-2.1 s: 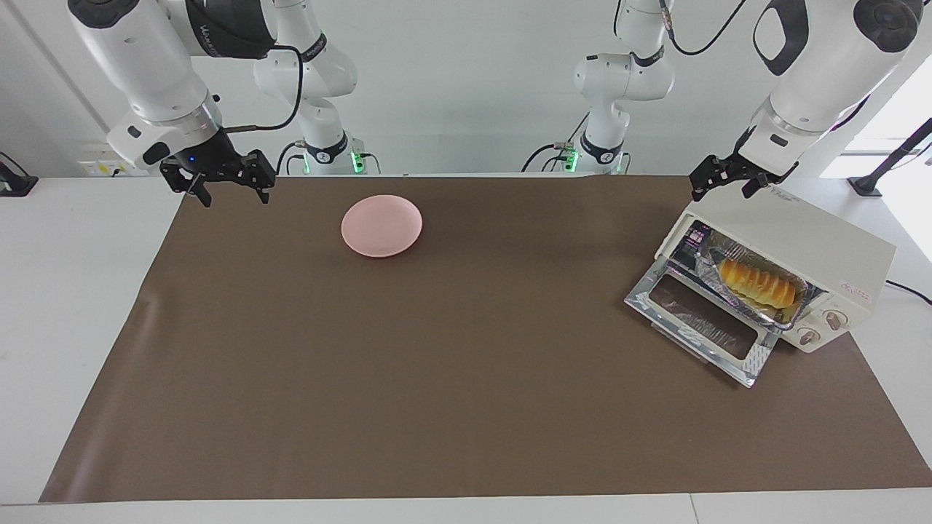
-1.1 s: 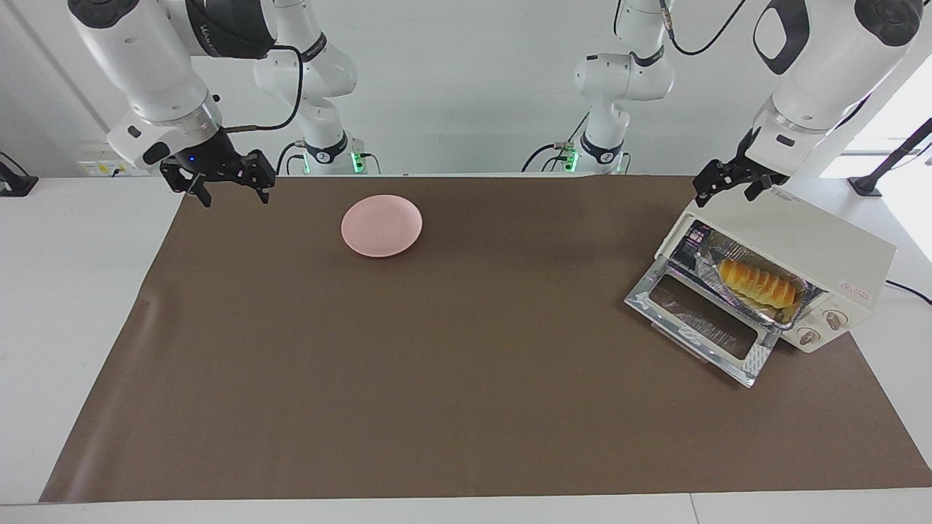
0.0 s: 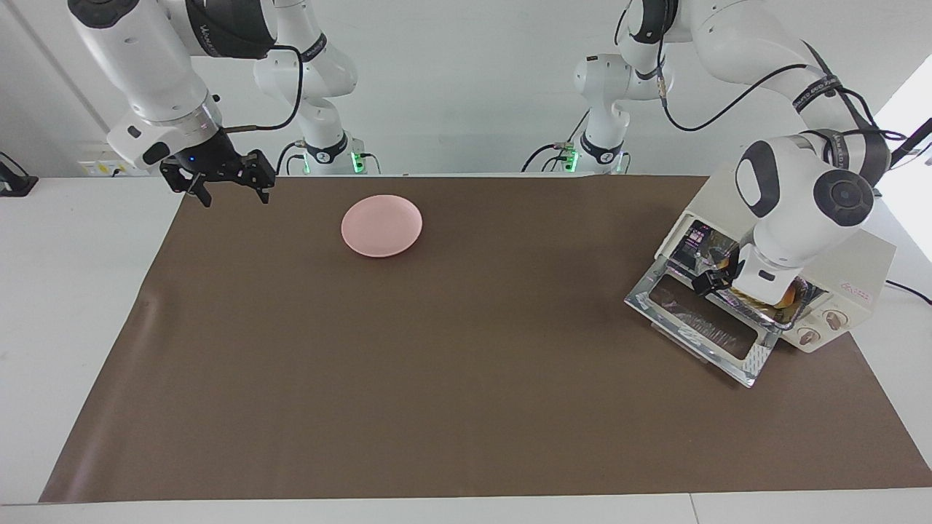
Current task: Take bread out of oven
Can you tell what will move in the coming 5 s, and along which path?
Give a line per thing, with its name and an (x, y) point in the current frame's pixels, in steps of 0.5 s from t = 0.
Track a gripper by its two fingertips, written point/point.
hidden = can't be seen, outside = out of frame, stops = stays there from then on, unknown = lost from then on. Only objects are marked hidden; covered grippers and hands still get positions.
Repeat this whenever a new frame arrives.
foil tray: (753, 287) (753, 287) (753, 287) (756, 291) (756, 300) (689, 305) (604, 292) (544, 271) (515, 271) (498, 284) (498, 285)
yellow ridged bread: (757, 284) (757, 284) (757, 284) (760, 289) (757, 299) (686, 304) (603, 296) (546, 278) (520, 279) (505, 291) (504, 294)
robot's left gripper: (704, 293)/(747, 282) (693, 289)/(732, 278) (692, 283)/(715, 277) (702, 277)/(705, 276) (702, 282)/(704, 281) (636, 293)/(638, 292) (524, 264)/(526, 264) (487, 242)/(489, 242) (486, 253)/(488, 253) (465, 258)/(477, 258) (476, 261)/(517, 258)

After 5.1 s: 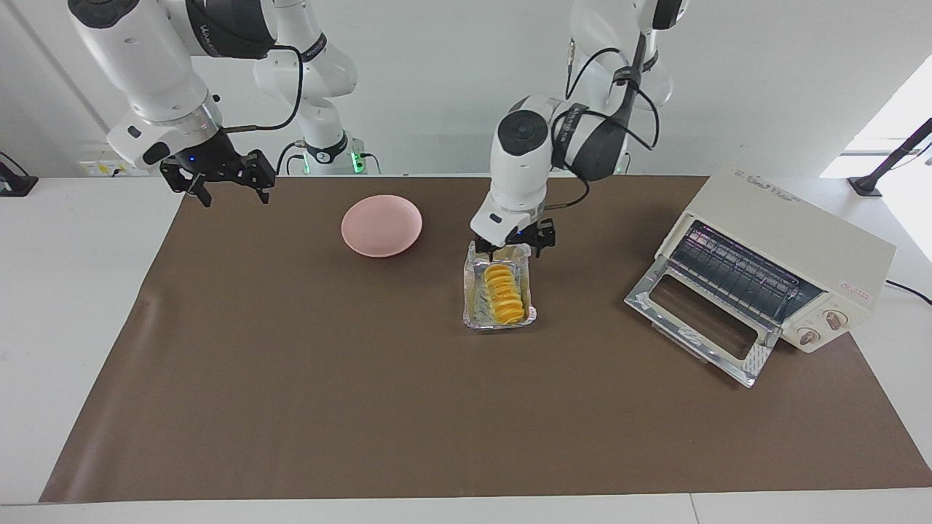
foil tray: (498, 285) (498, 285) (498, 285) (498, 285) (498, 285) (497, 285) (496, 285) (499, 284) (490, 294) (404, 305) (365, 308)
yellow ridged bread: (504, 294) (504, 294) (504, 294) (504, 294) (504, 294) (504, 293) (503, 293) (506, 293) (495, 303) (411, 314) (374, 316)
robot's left gripper: (491, 260)/(533, 256) (590, 243)/(633, 232) (643, 223)/(687, 213) (665, 203)/(709, 195) (691, 198)/(736, 192) (694, 192)/(739, 188) (687, 193)/(733, 189) stops
robot's right gripper: (210, 202)/(264, 200) (210, 202)/(264, 199) (253, 223)/(304, 219) (389, 273)/(434, 270) (456, 286)/(494, 290) (456, 285)/(492, 290) (458, 284)/(485, 288) (466, 284)/(484, 287) (474, 292)/(474, 292) (381, 304)/(382, 304) (335, 311)/(336, 311)

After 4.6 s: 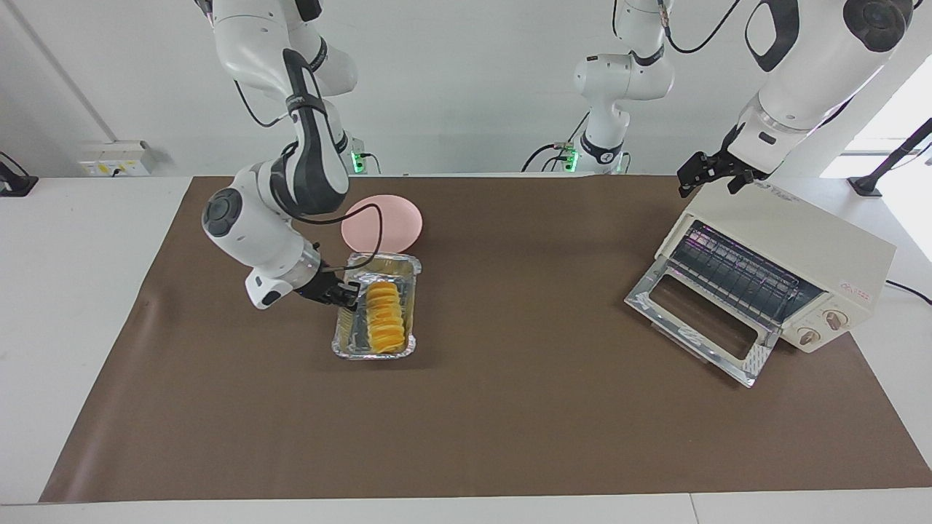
foil tray: (377, 307) (361, 308) stops
yellow ridged bread: (384, 316) (371, 316) (364, 316) (364, 316) (365, 317) (362, 293) (360, 247) (380, 221) stops
robot's right gripper: (355, 308)/(355, 308) (334, 312)/(340, 312) (321, 301)/(358, 298) (342, 308)/(380, 305) (356, 311)/(373, 310) (360, 291)/(364, 290) (357, 215)/(361, 215) (379, 205)/(382, 205) (378, 219)/(384, 219) (359, 216)/(395, 213) (285, 213)/(331, 211)

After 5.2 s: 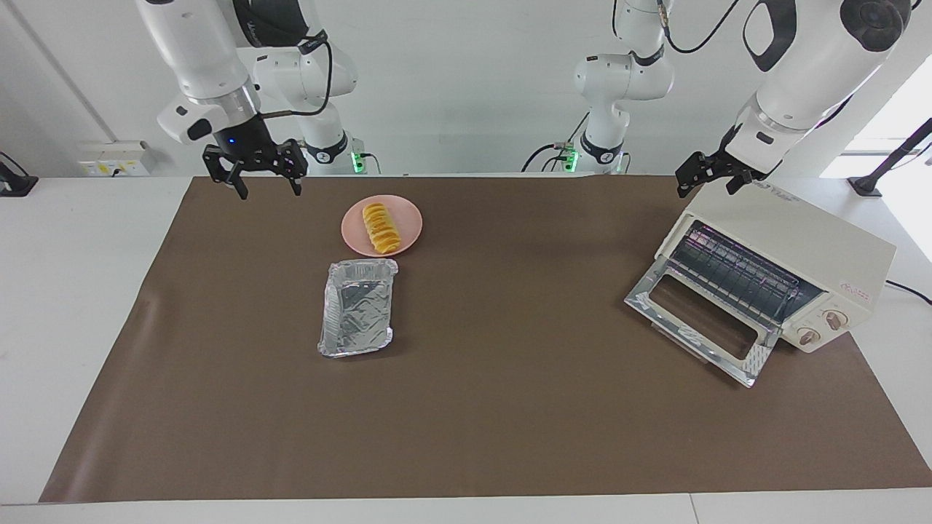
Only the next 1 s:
robot's right gripper: (246, 195)/(296, 192) (209, 187)/(263, 186) (209, 189)/(263, 188)

